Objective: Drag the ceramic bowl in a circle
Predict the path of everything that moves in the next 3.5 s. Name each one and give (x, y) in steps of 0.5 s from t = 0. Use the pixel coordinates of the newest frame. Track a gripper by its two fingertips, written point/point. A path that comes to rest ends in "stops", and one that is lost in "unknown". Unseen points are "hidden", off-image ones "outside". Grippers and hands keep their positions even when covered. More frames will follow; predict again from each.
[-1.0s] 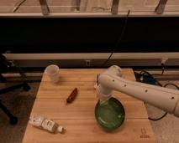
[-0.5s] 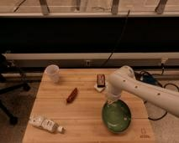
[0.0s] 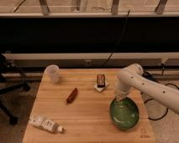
green ceramic bowl: (124, 113) (124, 106) (115, 102) (109, 108) (103, 114) (104, 117) (112, 116) (121, 116)
robot's right gripper: (116, 100)/(115, 99) (115, 94)/(114, 93) (105, 92)/(105, 91) (92, 94)/(91, 93) (87, 102)/(86, 101) (92, 110)/(91, 109) (103, 110)/(102, 109) (111, 104)/(110, 103)

